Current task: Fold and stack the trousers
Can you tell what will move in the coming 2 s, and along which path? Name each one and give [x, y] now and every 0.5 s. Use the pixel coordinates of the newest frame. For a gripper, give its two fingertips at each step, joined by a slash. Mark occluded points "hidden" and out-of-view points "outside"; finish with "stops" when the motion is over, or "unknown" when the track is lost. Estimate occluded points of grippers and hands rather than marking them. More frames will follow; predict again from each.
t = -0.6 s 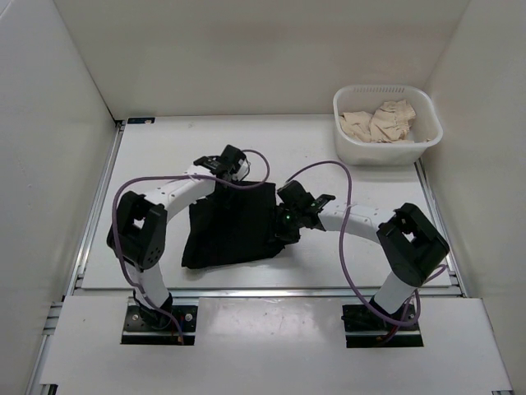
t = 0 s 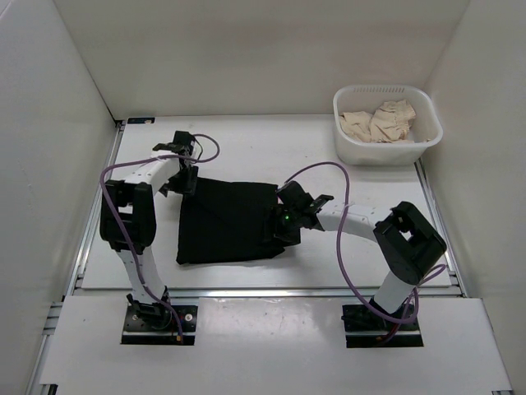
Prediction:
robot's left gripper: [168, 195]/[186, 199] [146, 188]/[172, 189] [108, 230]/[138, 223] [107, 246]/[137, 238] [107, 247]/[137, 239]
robot's right gripper: [259, 243]/[277, 245] [267, 223]/[292, 225] [339, 209]/[367, 220] [344, 219]/[373, 230] [342, 220]/[370, 231]

